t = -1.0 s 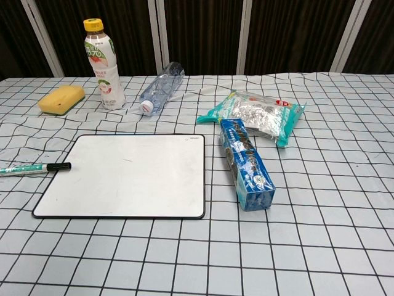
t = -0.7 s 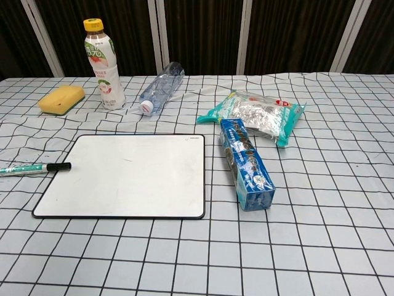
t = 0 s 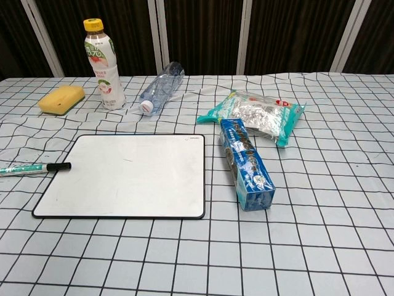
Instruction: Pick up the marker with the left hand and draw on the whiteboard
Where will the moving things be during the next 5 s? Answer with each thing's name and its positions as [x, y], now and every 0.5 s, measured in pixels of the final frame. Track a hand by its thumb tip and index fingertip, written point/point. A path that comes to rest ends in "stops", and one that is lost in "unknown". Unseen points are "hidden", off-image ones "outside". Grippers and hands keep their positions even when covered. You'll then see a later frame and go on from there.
green and white marker with black cap: [31, 169] [31, 169] [31, 169] [33, 168] [56, 140] [123, 129] [158, 142] [146, 144] [103, 97] [127, 103] [148, 131]
left robot hand: outside [0, 172]/[3, 151] [22, 175]/[25, 162] [31, 173]/[34, 163] [53, 147]/[55, 136] [122, 138]/[122, 125] [157, 150]/[157, 139] [145, 150]/[145, 140] [102, 104]/[100, 92] [126, 111]/[125, 99] [148, 139]/[147, 127]

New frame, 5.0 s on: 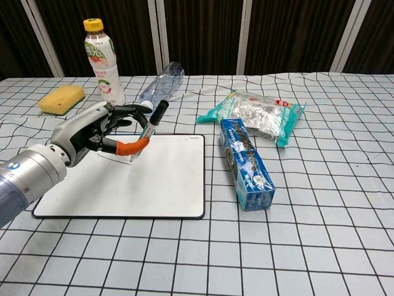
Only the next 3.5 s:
green and white marker with black cap: [148, 131] [147, 141] [124, 152] [100, 120] [75, 99] [49, 138] [56, 160] [55, 170]
left robot hand: [148, 139]/[147, 127] [147, 148]/[146, 137] [121, 161]/[120, 150] [100, 128]/[98, 115] [75, 107]/[76, 94] [48, 143]/[51, 133] [48, 168]/[50, 149] outside

